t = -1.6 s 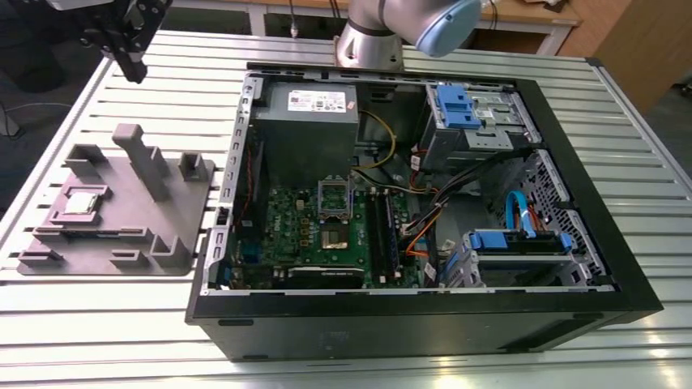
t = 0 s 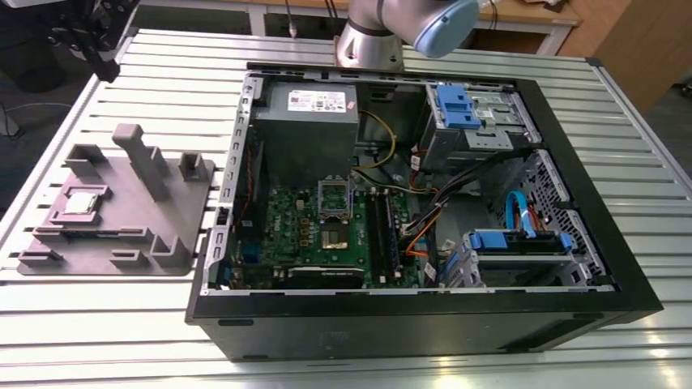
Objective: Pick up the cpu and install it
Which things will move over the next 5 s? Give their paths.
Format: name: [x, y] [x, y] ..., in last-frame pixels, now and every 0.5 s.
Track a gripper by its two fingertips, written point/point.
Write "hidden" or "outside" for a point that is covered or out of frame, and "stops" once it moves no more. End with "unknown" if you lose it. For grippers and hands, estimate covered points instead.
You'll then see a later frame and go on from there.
gripper: [112, 90]/[111, 90] [103, 90]/[102, 90] [94, 90]/[94, 90] [86, 90]/[85, 90] [77, 90]/[76, 90] [62, 90]/[62, 90] [53, 90]/[53, 90] [44, 90]/[44, 90] [36, 90]/[35, 90] [27, 89]/[26, 89] [18, 89]/[17, 89]

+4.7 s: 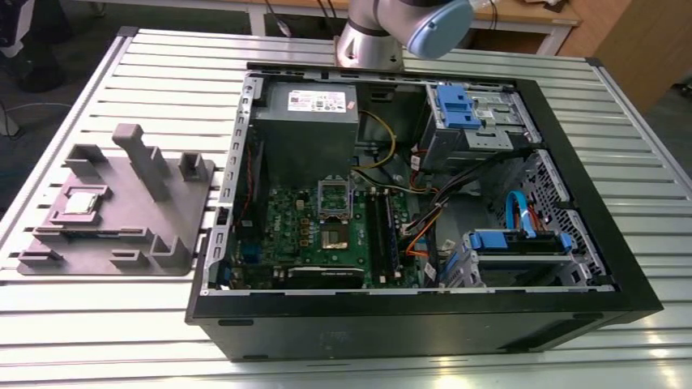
gripper: [23, 89]/[22, 89] [14, 89]/[14, 89] [5, 89]/[5, 89] outside outside outside outside outside outside outside outside

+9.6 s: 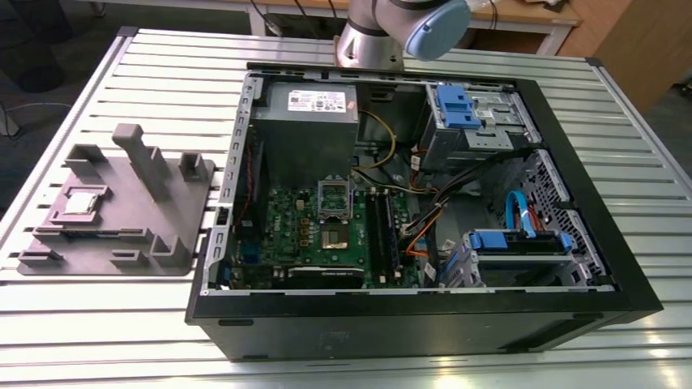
gripper: outside outside outside outside outside outside [2, 135]/[1, 135] [9, 137]/[9, 137] [17, 143]/[16, 143] [22, 149]/[21, 149] [26, 154]/[25, 154]

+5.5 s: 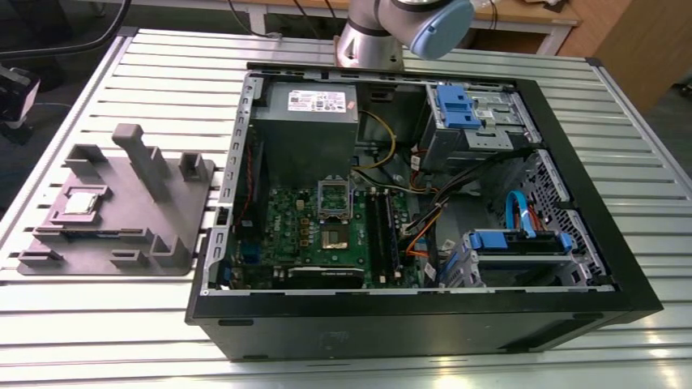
gripper: [26, 155]/[26, 155] [27, 155]/[26, 155] [28, 158]/[27, 158] [31, 162]/[31, 162] [36, 167]/[35, 167] [40, 172]/[40, 172] [45, 177]/[44, 177] [49, 181]/[49, 181] [54, 186]/[54, 186] [59, 190]/[58, 190] [60, 192]/[60, 192]

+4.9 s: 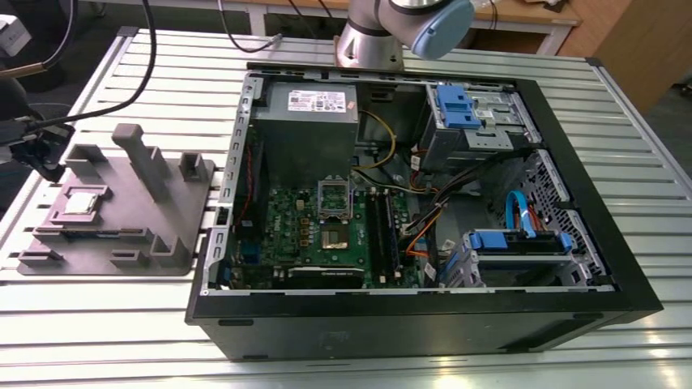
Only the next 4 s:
gripper: [60, 192]/[60, 192] [60, 192]/[60, 192] [63, 195]/[62, 195] [66, 199]/[65, 199] [67, 201]/[67, 201] stops

